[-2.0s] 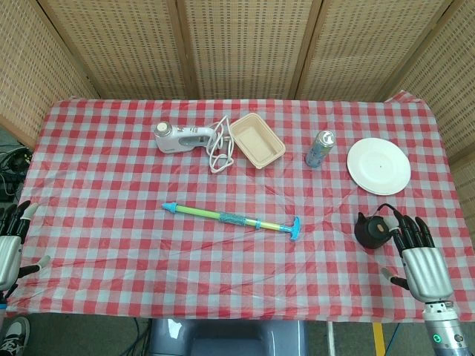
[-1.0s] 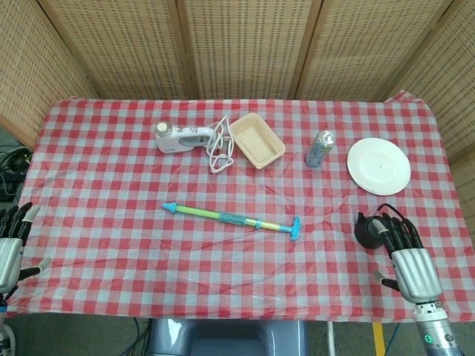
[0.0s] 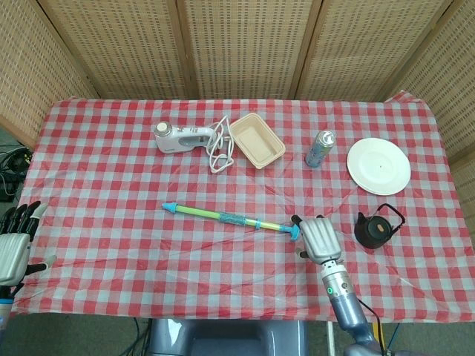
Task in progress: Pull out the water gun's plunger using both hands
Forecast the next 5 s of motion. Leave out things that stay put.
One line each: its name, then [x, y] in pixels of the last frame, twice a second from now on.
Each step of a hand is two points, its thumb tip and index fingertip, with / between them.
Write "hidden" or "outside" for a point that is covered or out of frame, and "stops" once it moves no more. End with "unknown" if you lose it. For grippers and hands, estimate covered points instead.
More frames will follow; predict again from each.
blue and green water gun: [232, 219] [232, 219] [231, 219] [230, 218] [224, 218] [216, 214] [209, 202] [204, 197] stops
left robot hand: [55, 257]/[46, 204] [60, 257]/[53, 205] [61, 256]/[54, 204] [60, 256]/[54, 203] [61, 257]/[55, 204] [67, 243]/[63, 190] [86, 211]/[88, 155] [113, 198]/[120, 161] [134, 197]/[141, 169] [140, 196]/[146, 174] [146, 197]/[151, 178]
right robot hand: [298, 250]/[292, 219] [286, 245]/[281, 219] [281, 238]/[278, 218] [280, 236]/[279, 219] [276, 236]/[275, 221] [273, 232]/[271, 215] [269, 220]/[267, 203] [265, 212]/[262, 197] stops

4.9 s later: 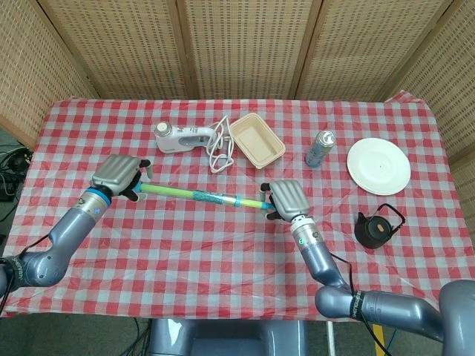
blue and green water gun: [205, 197] [207, 199] [210, 199] [212, 200] [214, 200] [216, 198] [221, 197] [229, 186] [238, 182] [242, 189] [240, 193]
left robot hand: [145, 196]/[151, 177] [148, 200]/[151, 184] [148, 198]/[149, 185] [140, 206]/[141, 191] [127, 212]/[127, 197] [120, 213]/[120, 198] [119, 214]/[118, 199] [115, 211]/[115, 202] [115, 210]/[114, 203] [117, 210]/[119, 199] [113, 213]/[117, 177]
right robot hand: [265, 215]/[263, 199] [267, 217]/[265, 200] [271, 216]/[268, 200] [283, 210]/[281, 195] [297, 205]/[296, 191] [308, 201]/[308, 187] [321, 198]/[321, 183] [329, 198]/[330, 183] [333, 201]/[334, 187] [334, 212]/[335, 195] [338, 224]/[339, 186]

